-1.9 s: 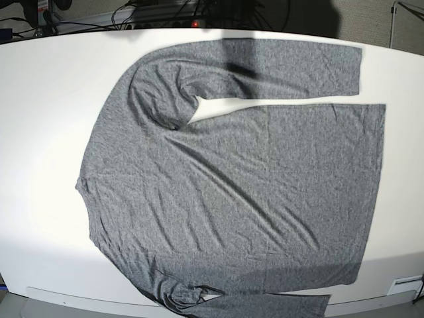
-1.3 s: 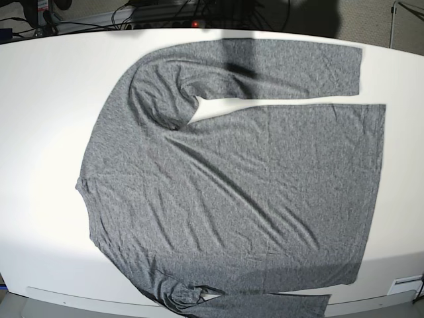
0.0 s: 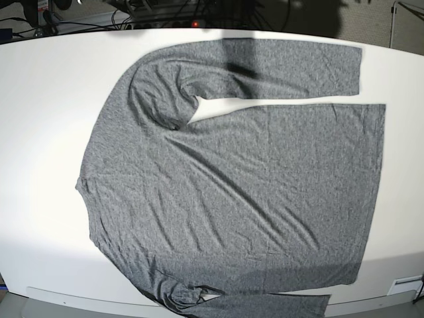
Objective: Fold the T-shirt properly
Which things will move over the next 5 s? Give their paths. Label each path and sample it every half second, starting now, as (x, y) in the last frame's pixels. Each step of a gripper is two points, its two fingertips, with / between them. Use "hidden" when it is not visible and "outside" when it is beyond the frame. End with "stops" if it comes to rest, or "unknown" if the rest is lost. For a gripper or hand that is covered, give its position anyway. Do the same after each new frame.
robot's left gripper: (363, 1)/outside (364, 69)/(354, 68) (368, 112)/(358, 112) (367, 124)/(357, 125) (375, 121)/(340, 122) (367, 132)/(342, 114) (382, 123)/(369, 100) (389, 108)/(379, 85) (385, 110)/(376, 85) (382, 117)/(372, 92) (374, 115)/(366, 92)
robot's right gripper: (156, 4)/(143, 12) (160, 88)/(144, 97) (160, 124)/(144, 130) (168, 125)/(152, 130) (165, 119)/(150, 126) (134, 107)/(112, 126) (124, 109)/(103, 127) (112, 116)/(90, 132) (111, 116)/(89, 131) (111, 116)/(89, 131) (114, 115)/(91, 129)

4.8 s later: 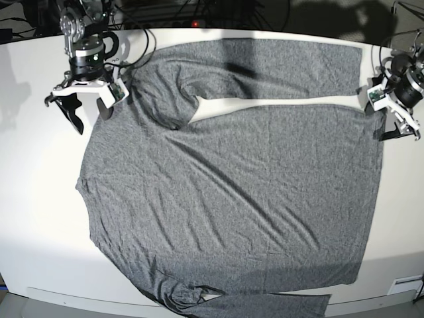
robot's left gripper: (375, 119)/(366, 95) (364, 90)/(364, 90) (362, 91)/(362, 91) (362, 91)/(362, 91) (361, 91)/(361, 90) (359, 91)/(359, 90) (363, 92)/(362, 92) (372, 102)/(371, 102) (381, 113)/(377, 97) (378, 107)/(378, 106) (377, 110)/(377, 109)
robot's right gripper: (111, 115)/(89, 131) (114, 116)/(92, 131) (104, 87)/(94, 102) (118, 60)/(110, 83) (128, 56)/(123, 78) (139, 53)/(138, 55) (148, 52)/(148, 52) (146, 64)/(146, 65) (146, 64)/(146, 65) (146, 64)/(146, 65) (150, 71)/(149, 72)

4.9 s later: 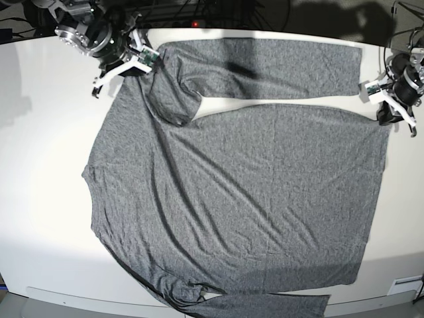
grey long-sleeved T-shirt: (238, 178) (238, 179) (239, 187) (238, 193) (237, 200) (235, 206) (232, 208) (230, 210) (229, 211) stops
robot's left gripper: (379, 109)/(379, 108) (371, 115)/(371, 114) (386, 130)/(386, 129) (376, 147)/(376, 146) (390, 156)/(390, 155) (386, 162)/(385, 161) (389, 195)/(388, 194) (385, 196)/(385, 194) (376, 198)/(375, 197) (382, 200)/(382, 199) (365, 206)/(364, 205)
robot's right gripper: (146, 68)/(145, 69) (147, 88)/(147, 89) (156, 136)/(156, 137) (153, 164)/(152, 165) (129, 185)/(128, 186) (122, 185)/(122, 186) (123, 213)/(122, 213) (122, 222)/(122, 222) (121, 231)/(120, 232) (116, 237)/(115, 237) (121, 225)/(120, 225)

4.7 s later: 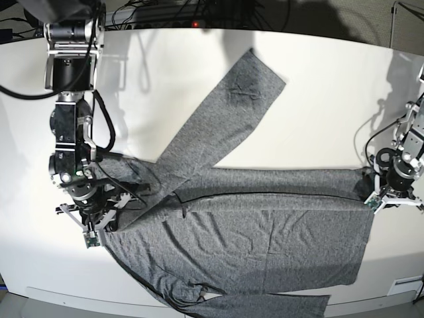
robot's left gripper: (383, 204)/(382, 203) (366, 204)/(365, 203) (368, 201)/(367, 200) (368, 201)/(368, 200) (368, 202)/(368, 201) (385, 243)/(377, 232) (384, 225)/(374, 217) (338, 233)/(325, 224) (279, 111)/(266, 98) (237, 66)/(226, 52) (248, 63)/(238, 49)
robot's right gripper: (117, 235)/(116, 235) (119, 224)/(118, 224) (116, 235)/(115, 235) (126, 239)/(106, 245) (126, 239)/(106, 245) (125, 237)/(105, 243) (127, 240)/(107, 244) (129, 215)/(111, 225) (80, 199)/(60, 207) (74, 202)/(55, 209) (75, 204)/(55, 210)

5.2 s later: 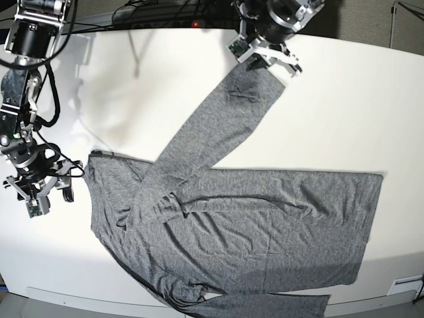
grey long-sleeved T-shirt: (229, 215) (230, 216) (229, 219) (232, 226) (233, 228) stops
robot's left gripper: (247, 60)/(241, 52) (254, 64)/(254, 63) (246, 89)/(246, 88) (280, 152)/(279, 151) (301, 203)/(301, 203) (318, 237)/(317, 237) (327, 242)/(326, 242) (327, 261)/(327, 261) (361, 234)/(360, 234) (338, 231)/(337, 230) (358, 219)/(358, 219)
robot's right gripper: (75, 204)/(55, 210) (75, 204)/(55, 210) (76, 205)/(56, 211) (77, 205)/(57, 212) (77, 205)/(58, 211) (91, 203)/(70, 209) (92, 206)/(72, 211) (97, 214)/(77, 219) stops

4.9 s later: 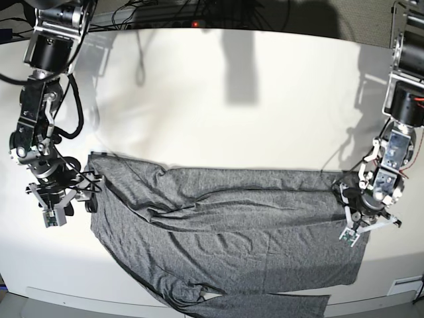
robot's left gripper: (356, 215)/(355, 215) (364, 218)/(364, 218) (366, 231)/(365, 231) (345, 218)/(345, 218) (348, 225)/(348, 224) (358, 224)/(358, 223) (366, 235)/(359, 228) (351, 218)/(342, 214) (338, 183)/(329, 178) (338, 167)/(329, 162) (340, 160)/(331, 154)
robot's right gripper: (98, 215)/(78, 219) (98, 215)/(78, 219) (98, 217)/(78, 221) (98, 215)/(78, 220) (98, 215)/(78, 220) (98, 215)/(78, 219) (98, 216)/(79, 220) (111, 227)/(91, 230) (143, 188)/(125, 190) (134, 159)/(118, 162) (126, 142)/(111, 146)

